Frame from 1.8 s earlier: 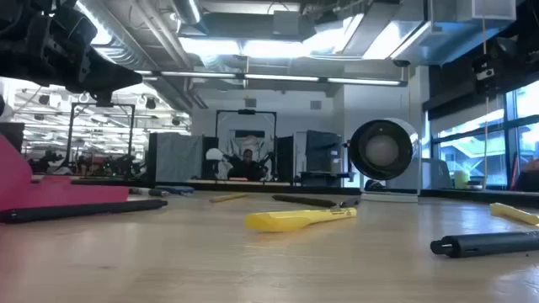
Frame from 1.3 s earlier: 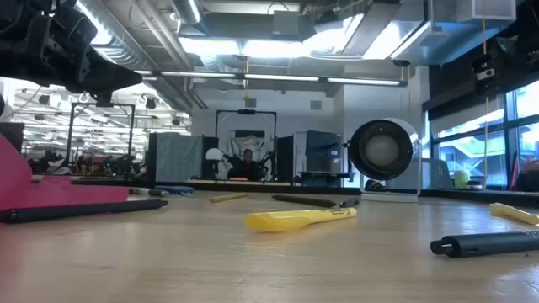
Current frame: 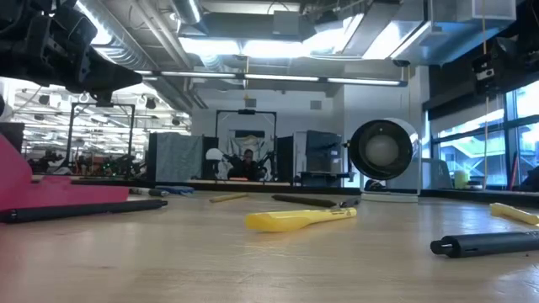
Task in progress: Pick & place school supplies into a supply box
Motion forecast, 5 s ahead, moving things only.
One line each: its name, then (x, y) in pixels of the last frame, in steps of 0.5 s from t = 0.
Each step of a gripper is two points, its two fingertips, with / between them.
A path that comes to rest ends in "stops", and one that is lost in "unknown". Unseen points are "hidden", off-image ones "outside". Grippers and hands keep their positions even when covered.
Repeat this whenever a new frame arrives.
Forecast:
robot's left gripper: (141, 79)/(140, 79) (141, 79)/(140, 79) (141, 79)/(140, 79) (141, 79)/(140, 79) (141, 79)/(140, 79) (141, 78)/(141, 78) (142, 79)/(140, 77) (144, 84)/(139, 76) (144, 83)/(139, 74) (155, 73)/(151, 63) (165, 121)/(161, 120)
robot's right gripper: outside/(500, 31) outside/(500, 31) outside/(500, 31) outside/(500, 31) outside/(500, 31) outside/(500, 30) (530, 5)/(476, 39) (527, 10)/(474, 37) (522, 12)/(471, 37) (513, 15)/(466, 41) (495, 21)/(456, 44)

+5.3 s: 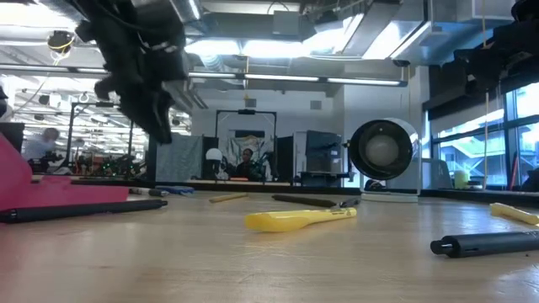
pink plastic supply box: (38, 183) (38, 183) (38, 183) (38, 183) (38, 183) (38, 183) (38, 183) (38, 183) (38, 183) (43, 170) (44, 177)
gray marker with black cap: (148, 192) (148, 192) (148, 192) (149, 191) (135, 151) (54, 91) (25, 80) hidden hidden hidden hidden
robot's left gripper: (169, 145)/(163, 145) (164, 186)/(155, 189) (158, 196)/(150, 199) (154, 194)/(153, 194) (151, 150)/(151, 149) (85, 96)/(84, 93) outside outside outside outside outside

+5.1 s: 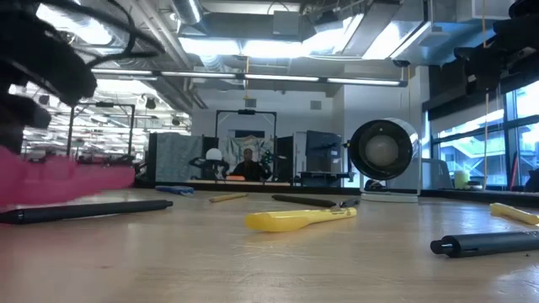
black pen: (85, 210) (85, 210) (85, 210) (85, 210) (85, 210) (85, 210) (85, 210) (85, 210) (85, 210) (95, 200) (152, 160)
robot's left gripper: outside (56, 109)/(45, 101) (163, 121)/(159, 120) (179, 121)/(175, 123) (184, 121)/(184, 116) (174, 157)/(175, 152) (169, 176)/(177, 174) (155, 200)/(162, 202) (155, 207)/(159, 209) (162, 205)/(163, 205) (216, 162)/(217, 161)

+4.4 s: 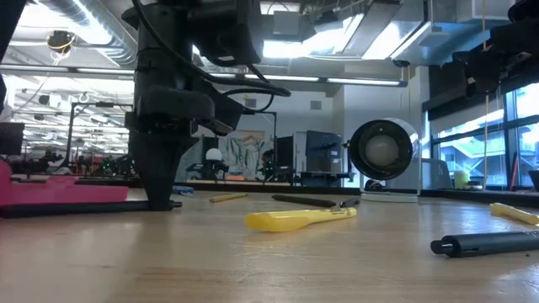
pink plastic supply box: (40, 190) (42, 179) (44, 170) (44, 170) (44, 170) (44, 170) (44, 170) (46, 173) (46, 174) (44, 169) (46, 169)
black pen: (84, 208) (140, 168) (168, 123) (92, 61) (69, 31) (44, 66) hidden hidden hidden hidden hidden
robot's left gripper: (154, 211)/(155, 212) (208, 172)/(208, 172) (248, 112)/(248, 111) (157, 61)/(156, 60) (127, 31)/(125, 29) (65, 75)/(63, 73) outside outside outside outside outside

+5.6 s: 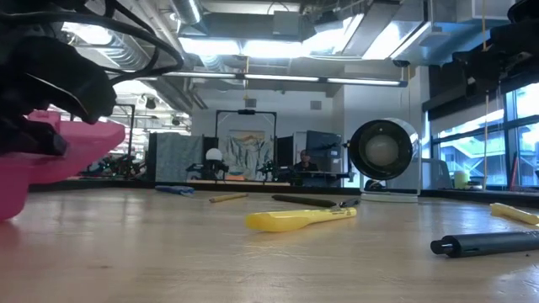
pink plastic supply box: (37, 162) (39, 162) (40, 174) stops
robot's left gripper: outside outside outside outside (114, 53)/(109, 42) (173, 52)/(169, 44) (212, 84)/(213, 83) (213, 87)/(212, 83) (215, 87)/(217, 79) (188, 119)/(188, 120) (182, 150)/(173, 154)
robot's right gripper: (492, 22)/(455, 47) (492, 22)/(455, 47) (492, 22)/(455, 47) (492, 22)/(455, 47) (492, 22)/(455, 47) (492, 22)/(455, 47) (492, 22)/(455, 47) (492, 22)/(455, 47) (492, 22)/(455, 47) (483, 27)/(450, 49) (470, 34)/(443, 53)

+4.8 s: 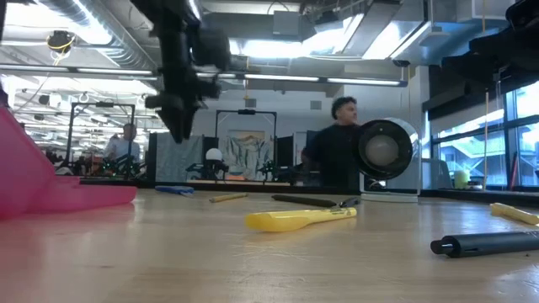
blue-handled scissors: (176, 191) (176, 191) (176, 191) (176, 191) (187, 193) (205, 195) (218, 196) (219, 187) (168, 134) (114, 89) (71, 79)
yellow pencil: (229, 197) (229, 197) (229, 197) (229, 197) (241, 197) (263, 199) (272, 200) (279, 200) stops
robot's left gripper: (186, 138)/(179, 142) (180, 160)/(170, 164) (183, 176)/(172, 180) (178, 188)/(167, 191) (175, 198)/(166, 199) (189, 201)/(180, 202) (198, 205)/(191, 206) (201, 200)/(197, 200) (193, 167)/(190, 167) (109, 91)/(105, 86) (1, 93)/outside

